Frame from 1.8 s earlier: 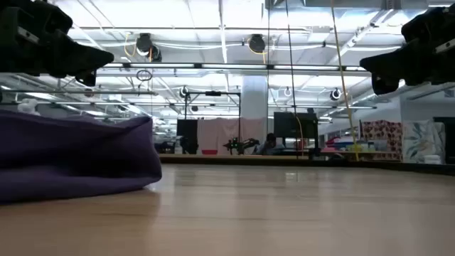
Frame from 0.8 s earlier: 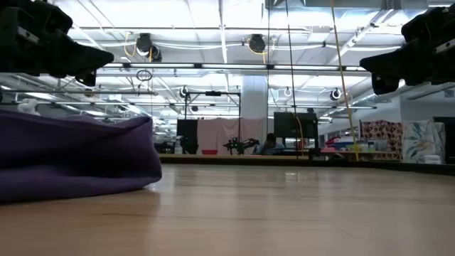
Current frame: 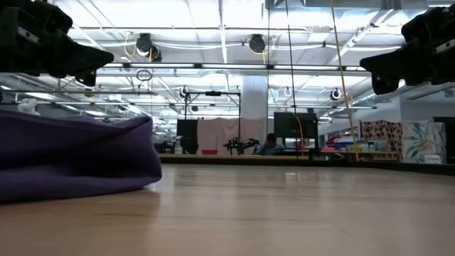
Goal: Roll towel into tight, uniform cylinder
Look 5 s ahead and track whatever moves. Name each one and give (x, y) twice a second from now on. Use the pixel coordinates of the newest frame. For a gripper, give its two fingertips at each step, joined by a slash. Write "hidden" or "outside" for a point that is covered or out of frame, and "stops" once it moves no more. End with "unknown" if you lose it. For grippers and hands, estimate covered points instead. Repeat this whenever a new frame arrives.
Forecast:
purple towel: (74, 156) (74, 156) (74, 156) (74, 156) (74, 156) (74, 156) (74, 156) (92, 143) (122, 122) (152, 100) (148, 94)
robot's left gripper: (110, 59)/(109, 58) (110, 59)/(109, 58) (110, 59)/(108, 58) (110, 57)/(109, 56) (114, 39)/(114, 38) (110, 16)/(109, 14) (50, 123)/(39, 121) (49, 169)/(24, 177) (104, 100)/(104, 100) outside outside
robot's right gripper: (360, 64)/(360, 64) (360, 63)/(360, 63) (364, 11)/(364, 11) outside (296, 1)/(296, 1) (281, 72)/(281, 72) (261, 94)/(261, 94) (262, 84)/(262, 84) (254, 60)/(254, 60) (241, 24)/(241, 24) (239, 12)/(239, 12)

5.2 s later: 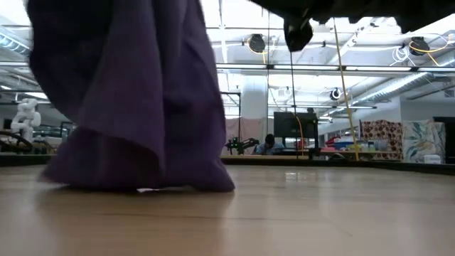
purple towel: (138, 95) (172, 104) (182, 104) (189, 106) (193, 112) (193, 115) (194, 100) (215, 103) (231, 114) (239, 122) (246, 125)
robot's left gripper: outside outside outside outside outside outside outside (151, 13)/(149, 10) (125, 57)/(123, 53) (157, 133)/(157, 137) (181, 187)/(180, 194)
robot's right gripper: outside outside/(217, 0) (162, 89)/(177, 84) (238, 80)/(249, 78) (157, 60)/(182, 66) (163, 114)/(172, 113) (207, 36)/(208, 37) outside (281, 13)/(281, 13) (277, 27)/(277, 27) (278, 30)/(278, 30)

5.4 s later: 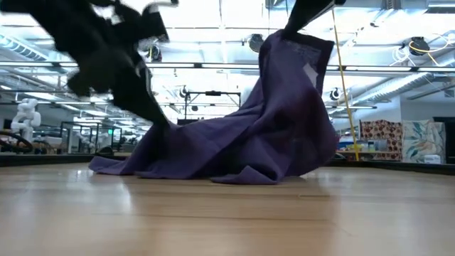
purple towel: (252, 128) (253, 128) (254, 128) (255, 128) (253, 127) (243, 116) (221, 91) (234, 88) (243, 95) (226, 90) (239, 108)
robot's left gripper: (168, 118)/(168, 118) (135, 134)/(128, 137) (149, 176)/(141, 183) (151, 158)/(138, 166) (150, 178)/(148, 179) (183, 16)/(183, 16) outside outside outside outside (169, 4)/(169, 4)
robot's right gripper: (286, 35)/(286, 35) (293, 34)/(293, 34) (293, 34)/(293, 34) (293, 33)/(293, 33) (295, 34)/(295, 34) (293, 25)/(293, 25) outside outside outside outside (308, 11)/(308, 11)

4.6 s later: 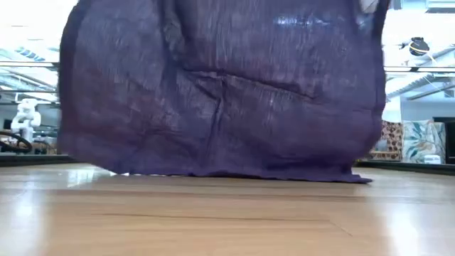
purple towel: (222, 87) (243, 114) (235, 131) (226, 149) (225, 144) (235, 144) (249, 148) (222, 158) stops
robot's left gripper: outside (168, 23)/(168, 23) (161, 72)/(161, 72) (149, 90)/(149, 90) (139, 80)/(139, 80) (136, 83)/(136, 83) (133, 98)/(133, 98) (131, 111)/(131, 111) stops
robot's right gripper: outside (306, 29)/(306, 29) (304, 106)/(304, 106) (311, 125)/(311, 125) (334, 127)/(334, 127) (348, 125)/(348, 125) (355, 123)/(355, 123) (385, 115)/(379, 118) (417, 140)/(409, 136) (393, 177)/(395, 168) (397, 166)/(398, 166)

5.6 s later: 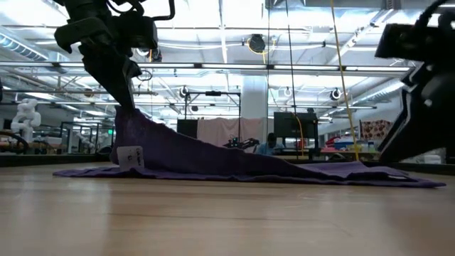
purple towel: (222, 158) (222, 158) (222, 158) (224, 158) (225, 159) (225, 159) (226, 159) (226, 159) (232, 158) (253, 154) (245, 161)
robot's left gripper: (130, 109)/(130, 109) (130, 109)/(130, 109) (129, 109)/(129, 109) (129, 109)/(129, 109) (130, 109)/(130, 109) (130, 109)/(130, 109) (130, 109)/(130, 109) (130, 109)/(130, 109) (132, 104)/(132, 104) (129, 88)/(129, 88) (124, 91)/(124, 91)
robot's right gripper: (384, 163)/(383, 154) (389, 175)/(389, 170) (406, 172)/(404, 166) (443, 184)/(431, 173) (439, 187)/(433, 181) (453, 182)/(453, 182) (452, 173)/(448, 172) (448, 197)/(436, 188) (449, 171)/(448, 171) outside outside

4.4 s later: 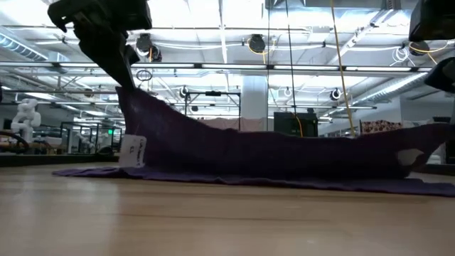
purple towel: (255, 153) (246, 159) (244, 167) (244, 171) (245, 177) (245, 179) (253, 178) (253, 179) (250, 181) (247, 183) (244, 183)
robot's left gripper: (131, 88)/(131, 88) (127, 89)/(127, 89) (122, 93)/(122, 93) (114, 94)/(114, 94) (82, 97)/(75, 93) (80, 112)/(61, 107) (64, 136)/(48, 136) (70, 153)/(57, 157) (73, 149)/(59, 151) (62, 153)/(40, 156) (60, 173)/(57, 174)
robot's right gripper: outside outside outside (363, 196)/(362, 197) (361, 207)/(361, 207) (368, 205)/(368, 205) (383, 101)/(382, 102) outside outside (325, 156)/(325, 157) (329, 179)/(329, 179)

